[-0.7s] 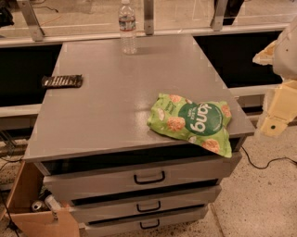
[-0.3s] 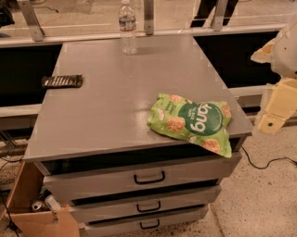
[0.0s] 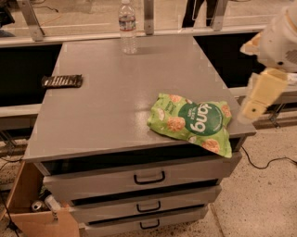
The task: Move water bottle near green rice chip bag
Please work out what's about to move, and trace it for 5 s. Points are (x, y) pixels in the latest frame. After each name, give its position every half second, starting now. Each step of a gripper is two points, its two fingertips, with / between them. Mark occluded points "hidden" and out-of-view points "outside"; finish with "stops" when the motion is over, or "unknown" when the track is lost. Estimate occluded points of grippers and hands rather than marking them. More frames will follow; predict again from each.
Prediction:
robot gripper with yellow fingers: (244, 121)/(241, 105) (213, 96)/(212, 84) (196, 83)/(196, 74) (186, 75)/(186, 68) (169, 75)/(168, 69) (147, 68)/(146, 63) (128, 61)/(128, 56) (115, 55)/(116, 51) (112, 51)/(114, 45) (109, 44)/(115, 38) (111, 38)/(118, 32)

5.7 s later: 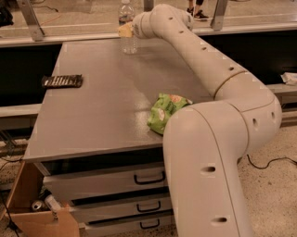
clear plastic water bottle: (128, 27) (135, 23) (137, 17) (141, 20) (153, 32) (170, 49) (176, 59) (176, 65) (175, 67) stops
robot gripper with yellow fingers: (119, 32)/(124, 27) (126, 27)/(131, 23) (129, 20)/(134, 17) (132, 24)/(136, 20) (144, 37)/(148, 32) (161, 54)/(164, 49) (166, 66)/(169, 59) (166, 74)/(169, 67) (163, 81)/(168, 71) (169, 90)/(176, 80) (194, 95)/(201, 88)

